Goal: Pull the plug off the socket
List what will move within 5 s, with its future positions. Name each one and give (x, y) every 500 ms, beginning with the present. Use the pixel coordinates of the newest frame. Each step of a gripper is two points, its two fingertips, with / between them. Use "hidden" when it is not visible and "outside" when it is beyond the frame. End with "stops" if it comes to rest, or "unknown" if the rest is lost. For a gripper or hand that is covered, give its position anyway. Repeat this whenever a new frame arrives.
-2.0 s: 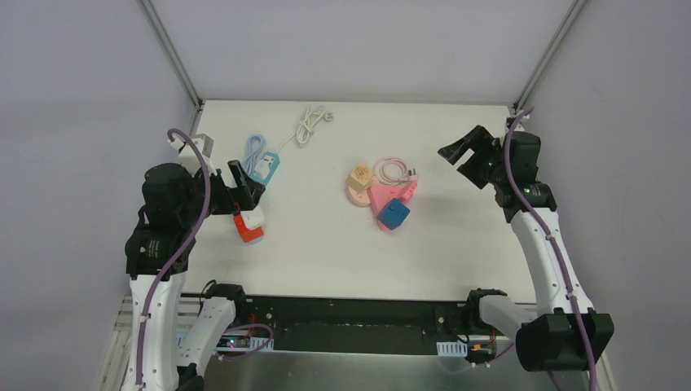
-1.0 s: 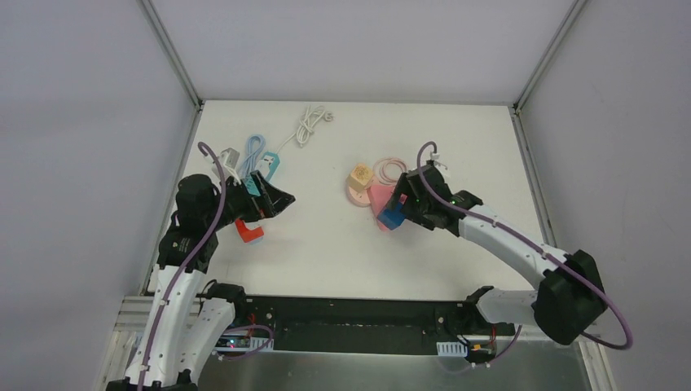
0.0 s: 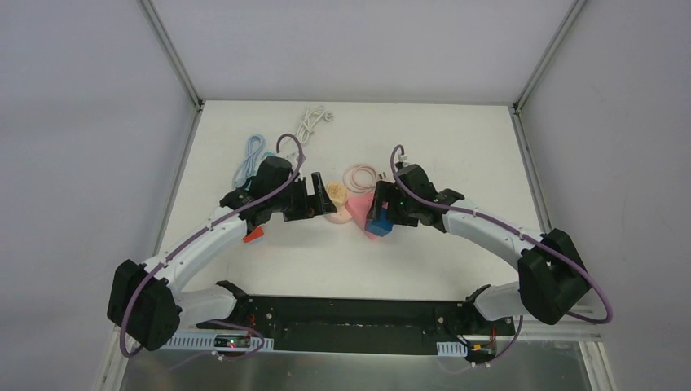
blue cube adapter: (380, 223) (380, 223) (380, 223) (380, 223) (378, 221) (381, 221) (382, 220) (384, 219) (385, 217) (383, 212) (423, 190)
robot's left gripper: (316, 212)/(338, 207) (334, 209)/(357, 206) (354, 211)/(366, 208) (356, 217)/(365, 215) (357, 218)/(362, 216) (359, 217)/(363, 216) (361, 216)/(364, 215) (361, 215)/(364, 214) (360, 215)/(363, 214) (360, 215)/(363, 214) (350, 218)/(367, 214)
robot's right gripper: (368, 216)/(392, 220) (373, 211)/(397, 218) (373, 214)/(390, 221) (372, 215)/(389, 221) (370, 214)/(387, 220) (374, 213)/(390, 221) (372, 216)/(394, 226) (375, 213)/(390, 220) (373, 211)/(391, 218) (373, 208)/(390, 215) (417, 184)/(433, 194)

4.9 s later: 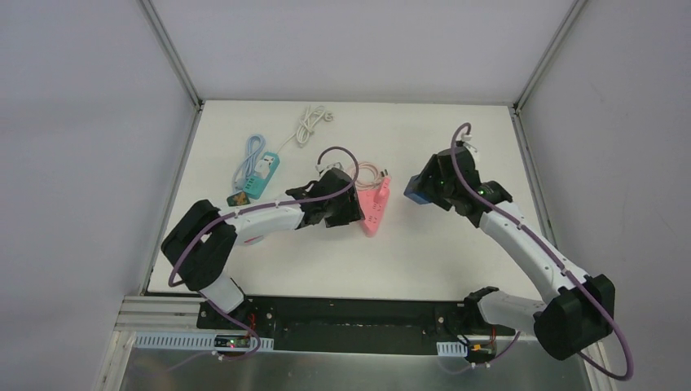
blue cube adapter: (419, 190) (451, 192) (455, 194) (458, 197) (460, 198) (460, 198) (460, 198) (460, 198) hidden hidden hidden
pink triangular socket: (369, 207) (367, 206) (367, 206) (367, 206) (367, 206) (367, 206) (366, 213) (365, 221) stops
small pink plug: (383, 189) (380, 188) (380, 188) (380, 188) (380, 188) (379, 189) (379, 195) (378, 204) (377, 208) stops
yellow cube adapter: hidden (330, 190) (330, 190) (330, 190) (330, 190) (330, 190) (330, 197) (329, 206) stops
round peach socket with cord: hidden (338, 204) (338, 204) (338, 204) (338, 204) (338, 204) (336, 211) (334, 220) stops
robot's left gripper: (351, 218)/(366, 215) (331, 211)/(357, 208) (298, 212)/(328, 209) (287, 210)/(317, 205) (289, 210)/(318, 205) (288, 211)/(317, 205) (308, 222)/(336, 217) (341, 182)/(358, 181) (354, 199)/(365, 199) (353, 205)/(361, 206) (353, 207)/(357, 208)
robot's right gripper: (412, 185)/(429, 195) (447, 185)/(458, 198) (455, 185)/(466, 206) (474, 178)/(487, 202) (408, 163)/(429, 178) (373, 176)/(389, 182) (380, 192)/(382, 193) (376, 203)/(379, 204) stops

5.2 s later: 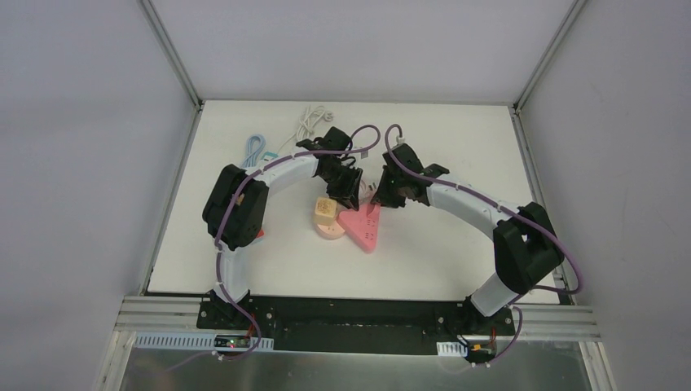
small pink plug: (375, 208) (374, 208) (373, 208) (373, 207) (395, 199) (417, 191) (434, 194) (444, 211) (447, 220) stops
robot's left gripper: (353, 207)/(357, 208) (353, 208)/(356, 208) (353, 208)/(355, 208) (353, 208)/(355, 209) (354, 208)/(356, 208) (352, 205)/(358, 206) (355, 173)/(371, 177) (304, 178)/(335, 182) (268, 178)/(302, 179) (265, 192)/(297, 190) (278, 209)/(308, 205)
robot's right gripper: (374, 201)/(377, 202) (372, 201)/(375, 202) (370, 201)/(373, 201) (371, 201)/(374, 201) (372, 197)/(375, 198) (400, 179)/(403, 181) (436, 201)/(438, 203) (451, 207)/(452, 209) (450, 207)/(459, 223) (442, 192)/(456, 211) (379, 200)/(400, 214)

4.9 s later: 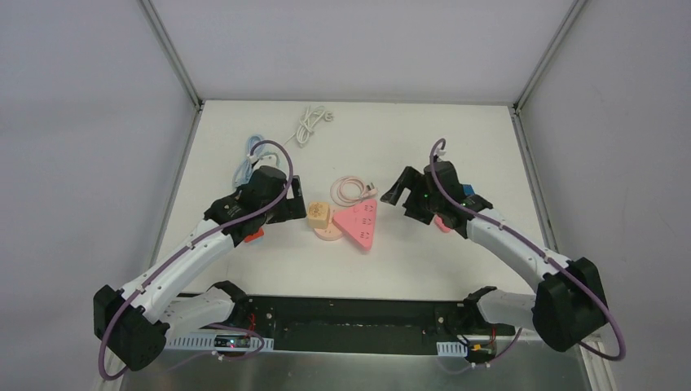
robot's left gripper: (275, 209)/(305, 205) (302, 208)/(326, 205) (308, 210)/(321, 208) stops
robot's right gripper: (383, 197)/(405, 211) (366, 209)/(382, 223) (361, 221)/(370, 232) (362, 223)/(363, 227) (361, 221)/(363, 226) (353, 222)/(356, 228) stops

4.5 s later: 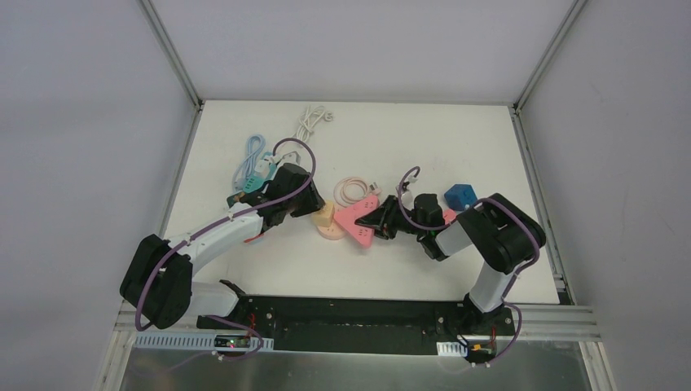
pink triangular socket: (360, 219) (360, 218) (360, 217) (360, 216) (361, 217) (362, 218) (362, 203) (378, 188) (415, 180) (417, 173) (421, 172)
robot's left gripper: (313, 211)/(322, 208) (311, 209)/(320, 206) (313, 208)/(322, 206) (313, 206)/(320, 204) (314, 207)/(321, 205) (315, 208)/(323, 206) (319, 210)/(326, 208) (318, 213)/(327, 211) (303, 221)/(326, 220) (283, 219)/(315, 219) (274, 226)/(306, 226)
robot's right gripper: (356, 222)/(358, 226) (353, 220)/(355, 225) (353, 220)/(357, 224) (352, 218)/(355, 223) (355, 217)/(357, 223) (356, 221)/(358, 225) (359, 203)/(358, 208) (374, 190)/(375, 194) (409, 180)/(412, 185) (409, 171)/(413, 178) (413, 164)/(418, 178)

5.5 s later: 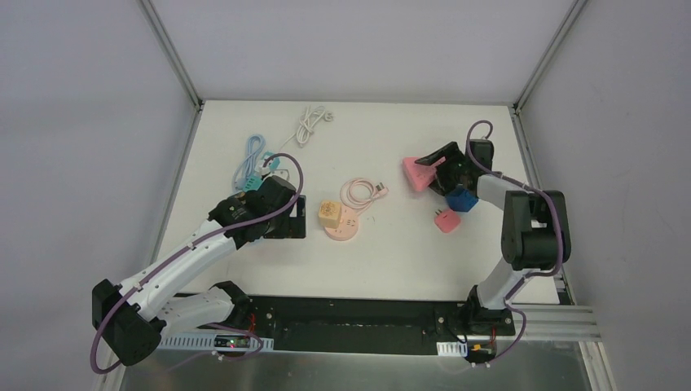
yellow cube adapter: (329, 214) (329, 214) (329, 214) (329, 214) (329, 212) (329, 209) (332, 200) (337, 195) (339, 194) (340, 194) hidden
round peach socket with cord: (341, 224) (341, 224) (341, 224) (341, 224) (340, 224) (339, 223) (335, 216) (338, 210) (340, 210) stops
robot's left gripper: (273, 228)/(304, 229) (274, 230)/(305, 231) (270, 230)/(301, 230) (270, 232)/(297, 227) (263, 229)/(290, 223) (269, 224)/(295, 218) (283, 226)/(309, 221) (305, 225)/(324, 218) (319, 215)/(331, 208) (326, 213)/(330, 211) (329, 216)/(331, 213)
robot's right gripper: (417, 161)/(425, 181) (427, 165)/(438, 185) (370, 200)/(393, 211) (327, 217)/(356, 214) (326, 212)/(343, 194) (329, 223)/(336, 209) (323, 207)/(337, 198) (327, 195)/(345, 194) stops

